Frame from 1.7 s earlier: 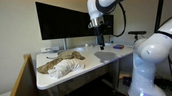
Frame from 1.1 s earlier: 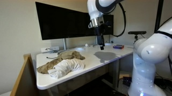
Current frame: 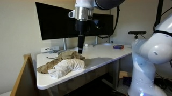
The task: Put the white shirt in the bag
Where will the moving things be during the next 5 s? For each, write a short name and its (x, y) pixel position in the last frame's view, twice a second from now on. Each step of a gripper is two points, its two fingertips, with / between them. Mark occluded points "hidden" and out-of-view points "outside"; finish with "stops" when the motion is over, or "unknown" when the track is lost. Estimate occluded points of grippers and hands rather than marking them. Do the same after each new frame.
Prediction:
white shirt: (67, 68) (67, 68) (67, 68) (67, 68) (67, 68) (66, 68) (64, 69) (64, 69) (64, 69) (62, 65) (61, 60)
gripper: (81, 47)/(80, 53) (64, 48)/(63, 55) (64, 54)/(66, 60) (68, 54)/(71, 58) (73, 59)/(78, 62) (72, 62)/(78, 65) (67, 62)/(71, 67) (68, 64)/(71, 70) (69, 67)/(71, 69) (67, 63)/(68, 65) (67, 56)/(68, 60)

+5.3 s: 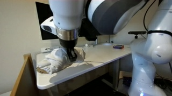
white shirt: (62, 59) (56, 63) (58, 76) (68, 80) (80, 78) (85, 77) (89, 80) (92, 85) (95, 90) (97, 95) hidden
gripper: (68, 54)/(70, 58) (63, 50)/(66, 55) (65, 65)/(69, 71) (71, 72)/(75, 78) (84, 69)/(89, 74) (87, 69)/(93, 73) (86, 71)/(91, 75) (95, 80)/(101, 87) (94, 95)/outside outside outside

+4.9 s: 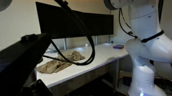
white shirt: hidden (65, 92) (64, 91) (75, 91) (87, 92) (92, 92) (89, 93) (85, 94) (83, 95) hidden hidden
gripper: outside outside (56, 93)/outside (69, 95)/outside outside outside outside outside outside outside outside

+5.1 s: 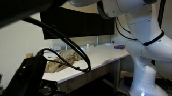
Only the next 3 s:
gripper: outside (55, 94)/outside (37, 73)/outside (43, 50)/(25, 65) (57, 36)/(45, 43) (65, 38)/(59, 42) (67, 40)/(61, 44)

